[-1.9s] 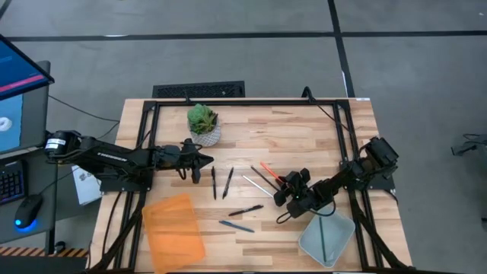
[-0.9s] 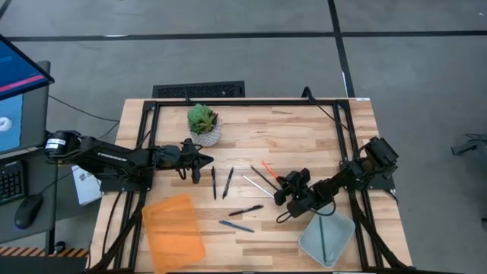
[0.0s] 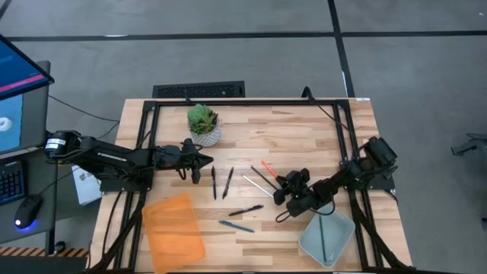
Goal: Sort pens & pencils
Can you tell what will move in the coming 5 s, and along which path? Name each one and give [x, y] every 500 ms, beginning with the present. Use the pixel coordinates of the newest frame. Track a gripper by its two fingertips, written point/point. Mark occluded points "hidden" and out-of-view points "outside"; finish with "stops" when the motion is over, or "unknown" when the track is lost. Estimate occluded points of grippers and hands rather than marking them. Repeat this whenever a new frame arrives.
orange pencil: [273, 173] [271, 161] [269, 157] [275, 172] [286, 197] [298, 220] [316, 232] [325, 232] [326, 230] [326, 230] [322, 233]
robot's right gripper: [277, 177]/[278, 176] [274, 168]/[276, 167] [274, 153]/[275, 152] [273, 173]/[273, 172] [290, 199]/[290, 197] [310, 222]/[310, 220] [328, 229]/[327, 227] [337, 231]/[337, 229] stops

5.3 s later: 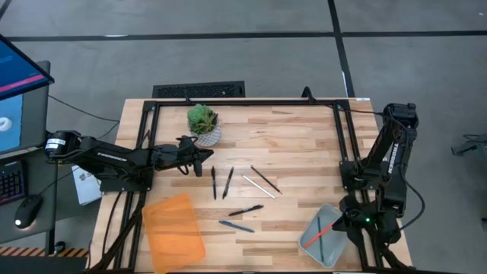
robot's left gripper: [214, 151]/[214, 151] [212, 147]/[213, 148] [214, 151]/[214, 152] [214, 153]/[215, 154] [215, 155]/[215, 156] [214, 158]/[215, 159] [214, 158]/[215, 159] stops
robot's right gripper: [333, 229]/[333, 226] [313, 205]/[314, 202] [295, 179]/[297, 176] [283, 176]/[285, 173] [276, 179]/[278, 176] [276, 180]/[277, 177] [271, 186]/[273, 184] stops

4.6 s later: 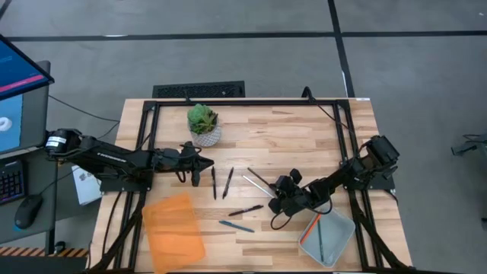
black pencil: [263, 180] [263, 180] [263, 181] [262, 180] [262, 180] [262, 180] [259, 174] [262, 167] [263, 165] [265, 173] [268, 184]
robot's right gripper: [271, 185]/[271, 185] [270, 186]/[271, 185] [270, 185]/[272, 183] [269, 186]/[271, 183] [270, 185]/[270, 184] [269, 185]/[270, 184] [266, 179]/[267, 178] [271, 172]/[272, 171] [272, 171]/[273, 169] [271, 175]/[271, 173] [277, 187]/[277, 185]

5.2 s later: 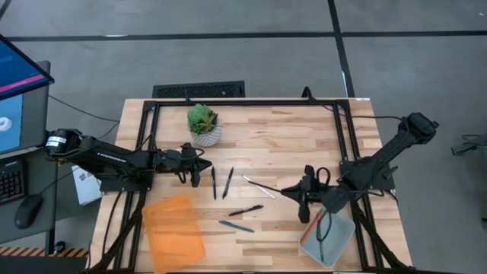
black pencil: [269, 188] [284, 208] [301, 223] [319, 231] [324, 229] [326, 228] [323, 227] [323, 234] stops
robot's right gripper: [282, 193]/[282, 191] [296, 209]/[296, 207] [317, 229]/[316, 227] [335, 231]/[334, 229] [339, 229]/[339, 227] [340, 230]/[340, 227] [345, 227]/[345, 225] [341, 222]/[341, 219] [313, 201]/[314, 198] [287, 178]/[288, 175] [283, 158]/[285, 156]

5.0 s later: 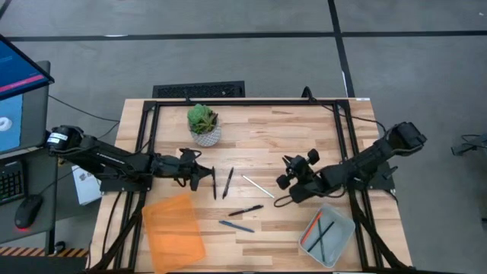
robot's left gripper: [213, 171]/[213, 171] [213, 165]/[214, 166] [211, 171]/[212, 174] [209, 166]/[211, 168] [210, 174]/[210, 179] [214, 176]/[213, 182] [215, 172]/[216, 176] stops
robot's right gripper: [283, 158]/[285, 156] [281, 155]/[284, 154] [280, 156]/[282, 154] [280, 155]/[282, 153] [264, 164]/[266, 161] [257, 187]/[257, 183] [256, 157]/[258, 155] [257, 152]/[258, 150] stops

